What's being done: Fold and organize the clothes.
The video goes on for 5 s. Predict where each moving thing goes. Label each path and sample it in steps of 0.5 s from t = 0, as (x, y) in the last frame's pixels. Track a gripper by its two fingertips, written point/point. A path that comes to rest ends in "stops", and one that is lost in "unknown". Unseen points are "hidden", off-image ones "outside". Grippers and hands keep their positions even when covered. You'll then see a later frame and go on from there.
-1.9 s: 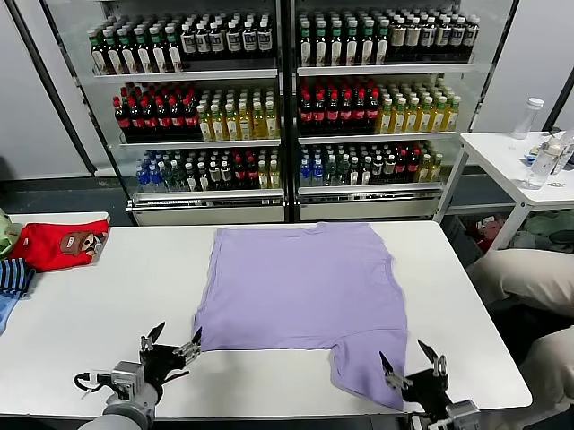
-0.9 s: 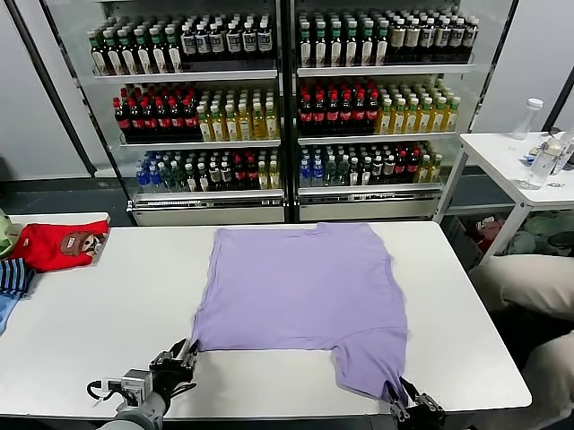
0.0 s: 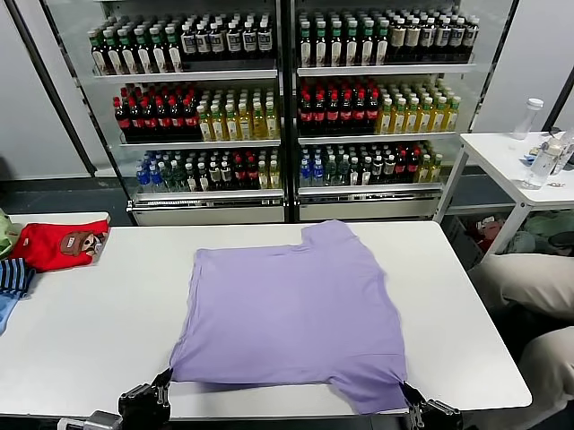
purple T-shirt: (296, 318) (293, 299) (293, 293) (292, 288) (293, 288) (294, 288) (294, 297) (294, 306) (295, 313) stops
robot's left gripper: (168, 371)/(170, 371) (174, 331)/(176, 331) (186, 307)/(188, 307) (192, 300)/(196, 301) (165, 306)/(191, 308) (174, 323)/(200, 325) (191, 330)/(197, 331) (187, 339)/(190, 339) (169, 352)/(182, 354) (166, 296)/(199, 303) (162, 267)/(193, 273)
robot's right gripper: (403, 371)/(400, 372) (403, 322)/(400, 323) (394, 301)/(391, 301) (388, 298)/(381, 299) (408, 313)/(381, 318) (405, 330)/(381, 334) (394, 334)/(391, 335) (400, 351)/(397, 352) (411, 342)/(392, 346) (402, 267)/(368, 271) (371, 227)/(341, 230)

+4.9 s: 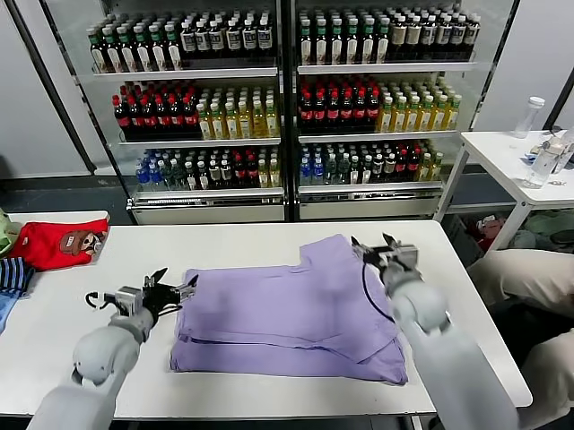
purple T-shirt: (295, 316) (295, 316) (294, 316) (291, 316) (286, 316) (282, 315) (281, 320) (281, 326) stops
robot's left gripper: (163, 270)/(195, 276) (163, 267)/(192, 271) (165, 270)/(192, 274) (177, 272)/(188, 274) (183, 271)/(184, 271) (183, 274)/(185, 274) (180, 285)/(181, 286) (176, 296)/(178, 296) (174, 306)/(176, 306) (159, 304)/(178, 306) (158, 316)/(192, 315)
robot's right gripper: (376, 229)/(346, 232) (362, 231)/(335, 234) (355, 236)/(329, 238) (350, 240)/(339, 240) (346, 231)/(344, 231) (356, 239)/(353, 239) (360, 257)/(357, 258) (362, 273)/(360, 274) (366, 285)/(361, 286) (379, 294)/(355, 299) (383, 299)/(348, 307)

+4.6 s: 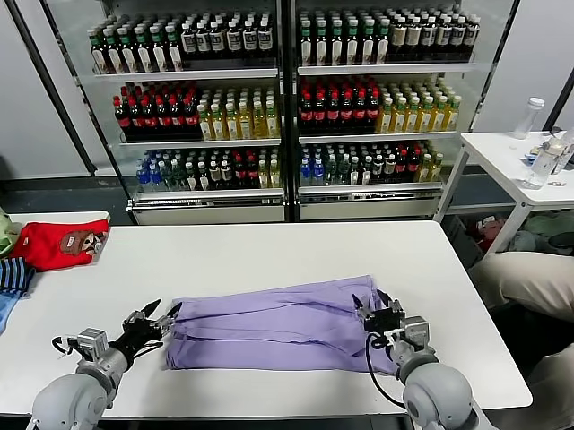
purple T-shirt: (282, 328) (282, 328) (282, 328) (282, 328) (269, 327) (201, 327) (204, 325) (228, 323) stops
robot's left gripper: (157, 303)/(180, 306) (159, 319)/(193, 317) (166, 324)/(192, 319) (179, 325)/(184, 324) (167, 315)/(169, 315) (76, 307)/(78, 307) (147, 297)/(150, 297) (227, 290)/(229, 290) (254, 282)/(264, 282) (207, 275)/(236, 274) (158, 315)/(193, 313)
robot's right gripper: (380, 296)/(352, 302) (383, 299)/(347, 308) (383, 302)/(347, 311) (382, 305)/(347, 314) (383, 303)/(348, 313) (387, 291)/(351, 300) (393, 287)/(356, 296) (397, 286)/(360, 295) (395, 286)/(358, 295) (392, 283)/(355, 292) (391, 283)/(354, 292)

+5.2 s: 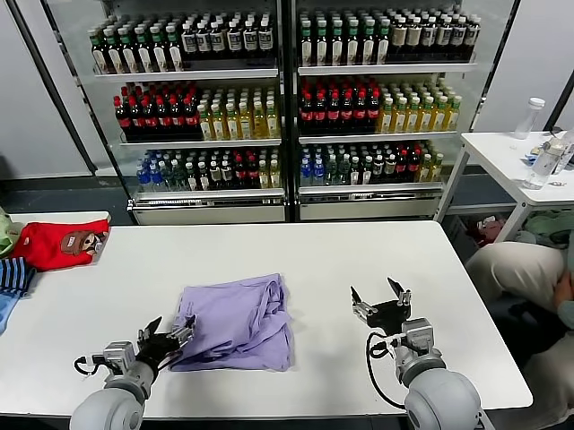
purple T-shirt: (231, 325) (231, 325) (227, 326) (113, 323) (140, 309) (235, 329) (238, 329) (241, 330) (241, 330) (261, 329) (296, 329)
robot's left gripper: (159, 321)/(193, 318) (176, 326)/(191, 325) (178, 323)/(180, 322) (68, 302)/(71, 302) (146, 293)/(149, 294) (259, 284)/(271, 286) (204, 259)/(240, 266) (181, 273)/(220, 283) (178, 282)/(217, 293) (178, 283)/(216, 294) (184, 283)/(221, 295)
robot's right gripper: (390, 283)/(354, 291) (388, 282)/(352, 291) (390, 281)/(353, 290) (388, 280)/(351, 289) (393, 283)/(356, 292) (399, 285)/(361, 294) (380, 290)/(345, 297) (324, 317)/(291, 322) (297, 337)/(280, 339) (300, 331)/(298, 332) (353, 324)/(350, 324)

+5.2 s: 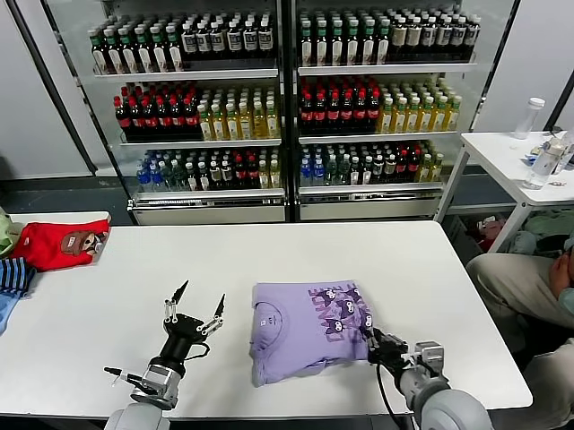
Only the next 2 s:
robot's left gripper: (185, 285)/(222, 297) (184, 281)/(221, 294) (187, 274)/(224, 285) (183, 263)/(220, 272) (177, 258)/(213, 267)
robot's right gripper: (367, 330)/(358, 330) (409, 307)/(379, 309) (435, 265)/(397, 271) (443, 252)/(404, 259) (442, 244)/(405, 252)

